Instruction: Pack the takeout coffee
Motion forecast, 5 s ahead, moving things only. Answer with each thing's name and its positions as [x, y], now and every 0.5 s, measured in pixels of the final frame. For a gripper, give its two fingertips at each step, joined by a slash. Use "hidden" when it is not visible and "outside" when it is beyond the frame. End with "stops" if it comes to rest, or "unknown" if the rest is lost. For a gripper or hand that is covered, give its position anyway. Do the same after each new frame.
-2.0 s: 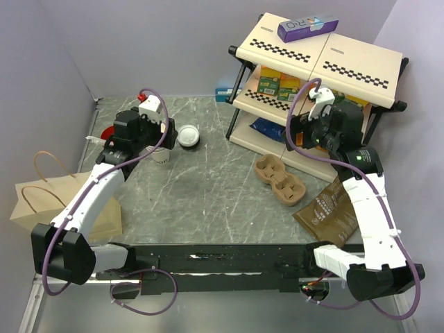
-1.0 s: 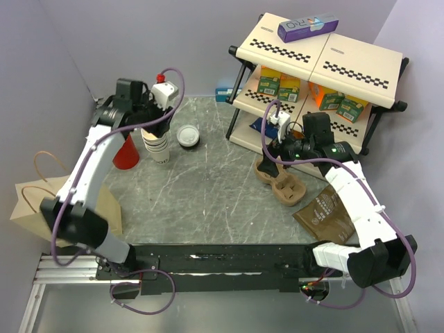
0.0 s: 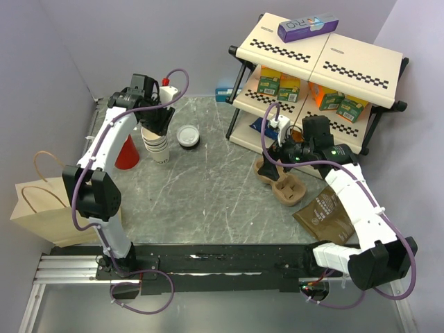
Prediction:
dark paper coffee cup: [155, 139] [155, 139] [155, 139] [153, 138] [151, 133] [147, 128] [143, 122] hidden [211, 175] [218, 184] [220, 183]
robot's left gripper: [159, 129]/[166, 134] [161, 133]/[165, 136] [162, 137]/[164, 138] [162, 137]/[162, 137] [161, 130]/[161, 130] [157, 122]/[157, 122] [151, 116]/[151, 116] [192, 163]/[192, 163] [214, 174]/[214, 174] [221, 184]/[221, 184] [223, 183]/[225, 189]
robot's right gripper: [259, 171]/[272, 155] [259, 171]/[272, 155] [258, 171]/[272, 155] [257, 170]/[270, 155] [257, 170]/[270, 155] [256, 169]/[269, 154] [256, 169]/[269, 154] [257, 164]/[272, 150] [266, 162]/[283, 150] [267, 169]/[284, 157] [265, 169]/[282, 158]

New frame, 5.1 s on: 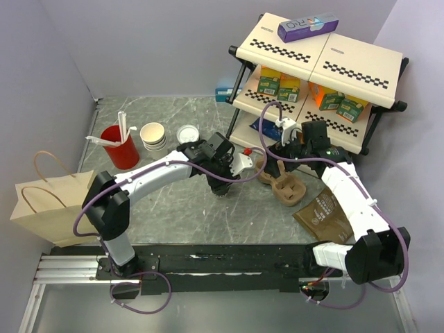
robot's left gripper: [223, 182]/[225, 189] [214, 138]/[220, 148] [194, 134]/[199, 139] [195, 130]/[199, 133] [195, 136]/[198, 138] [195, 136]/[199, 138] [196, 136]/[198, 138] [197, 137]/[199, 139] [197, 137]/[199, 139] [197, 140]/[199, 141] [200, 141]/[200, 141]
robot's right gripper: [265, 169]/[282, 159] [265, 164]/[282, 153] [269, 162]/[287, 149] [269, 164]/[286, 151] [269, 165]/[286, 152] stops

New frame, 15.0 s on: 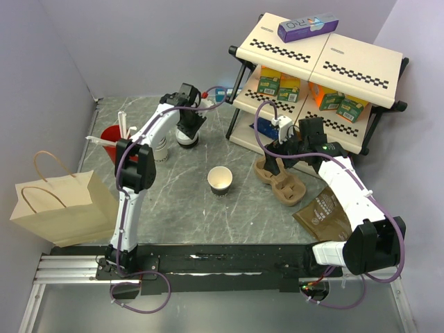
white plastic lid: [187, 135] [186, 134] [185, 133] [182, 119] [196, 139] [212, 161] [226, 180] [227, 176] [224, 178] [220, 173] [223, 179]
robot's left gripper: [190, 136]/[193, 139] [191, 137]/[192, 138] [192, 135]/[192, 135] [192, 123]/[192, 123] [202, 133]/[202, 133] [215, 174]/[215, 174] [220, 179]/[220, 179] [222, 174]/[222, 174] [219, 174]/[219, 174] [214, 171]/[214, 171] [210, 171]/[210, 171]
robot's right gripper: [265, 167]/[281, 155] [265, 167]/[281, 155] [265, 168]/[281, 156] [264, 167]/[280, 155] [258, 165]/[272, 152] [249, 177]/[257, 162] [240, 180]/[247, 166] [238, 178]/[246, 165] [237, 179]/[244, 166] [234, 177]/[242, 164] [232, 177]/[240, 165]

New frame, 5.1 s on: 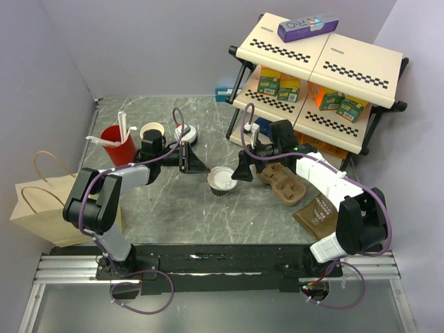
white plastic lid: [223, 180] [227, 184] [227, 184] [227, 184] [227, 184] [228, 182] [224, 176] [219, 172] [221, 174] [221, 177] [220, 180]
robot's left gripper: [210, 171]/[210, 171] [208, 167]/[209, 167] [202, 162]/[203, 163] [195, 156]/[197, 158] [190, 152]/[191, 154] [188, 151]/[190, 152] [188, 150]/[190, 153] [192, 152]/[196, 156] [207, 165]/[210, 171] [212, 169]/[214, 176] [216, 170]/[217, 176]
robot's right gripper: [231, 177]/[240, 164] [233, 178]/[242, 164] [242, 201]/[241, 180] [238, 201]/[234, 190] [235, 200]/[232, 194] [232, 193]/[232, 193] [222, 162]/[222, 162] [221, 169]/[221, 169] [223, 169]/[223, 169] [224, 171]/[224, 171] [226, 171]/[227, 172]

